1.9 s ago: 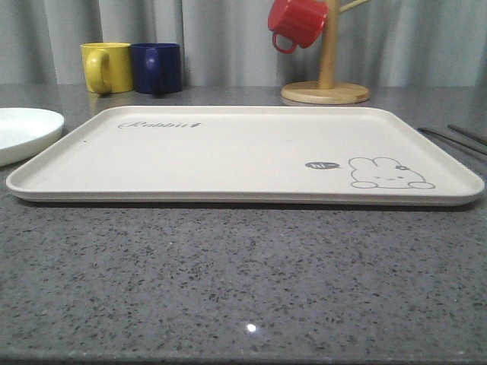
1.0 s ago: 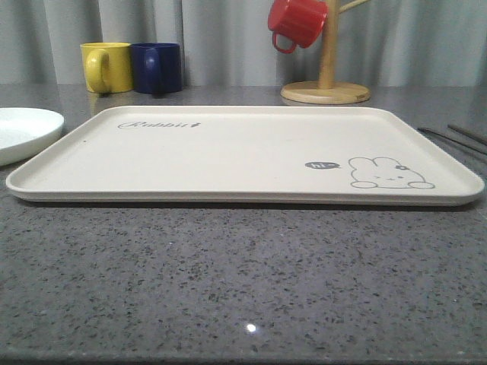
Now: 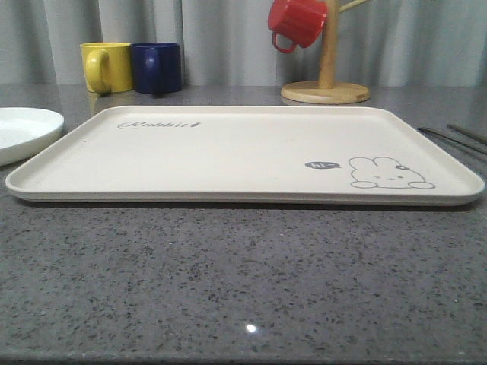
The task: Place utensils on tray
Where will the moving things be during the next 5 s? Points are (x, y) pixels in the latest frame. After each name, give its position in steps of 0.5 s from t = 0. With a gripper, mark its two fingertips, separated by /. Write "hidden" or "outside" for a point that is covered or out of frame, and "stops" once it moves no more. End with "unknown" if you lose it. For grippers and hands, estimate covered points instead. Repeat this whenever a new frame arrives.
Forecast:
white plate: (8, 135) (8, 135) (8, 135) (9, 135) (12, 135) (49, 115) (109, 80) (157, 90) (169, 127) (170, 135) (170, 140)
robot's left gripper: outside outside outside outside outside outside outside (80, 34)/(81, 33) (83, 69)/(90, 67) (83, 20)/(104, 12) outside

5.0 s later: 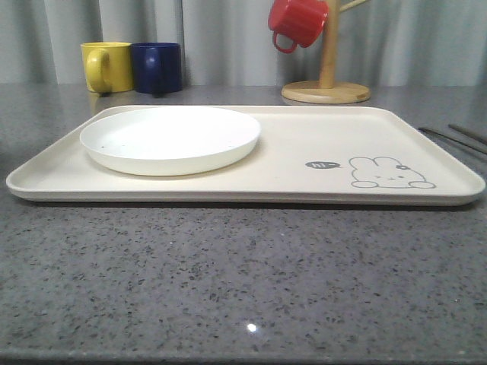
metal fork: (467, 146) (467, 146) (467, 146) (467, 146) (467, 146) (467, 146) (467, 146) (467, 146) (470, 145) (441, 68) (326, 106)
robot's right gripper: outside outside outside outside outside outside (473, 109)/outside (464, 150)/outside (477, 151)/(482, 152) (429, 64)/(434, 65) (317, 100)/(322, 102)

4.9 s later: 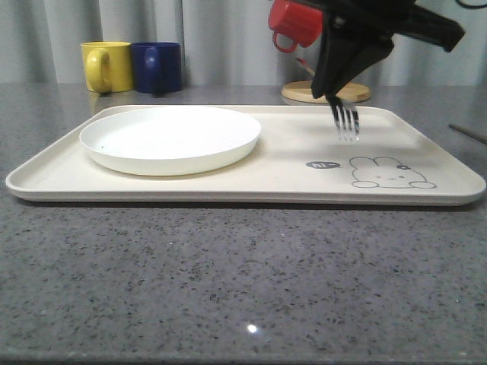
metal fork: (330, 97) (310, 146) (308, 150) stops
pair of metal chopsticks: (478, 138) (478, 138) (478, 138) (478, 138) (478, 138) (478, 138) (478, 137) (435, 118) (370, 104) (347, 140) (344, 151)
robot's right gripper: (325, 86)/(330, 88) (308, 134)/(313, 135) (295, 135)/(321, 142) (364, 81)/(401, 87) outside outside outside outside (361, 90)/(371, 93) (342, 132)/(352, 135) (341, 115)/(370, 122)

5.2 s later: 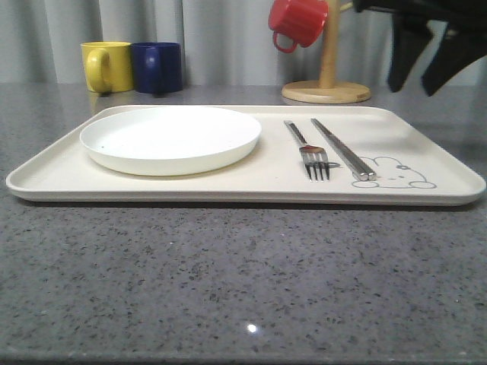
metal spoon: hidden hidden hidden hidden (481, 40) (427, 106) (401, 147) (399, 157) stops
robot's right gripper: (401, 83)/(431, 88) outside outside outside outside (410, 90)/(416, 91) (383, 140)/(389, 141) (373, 114)/(404, 118) outside outside outside

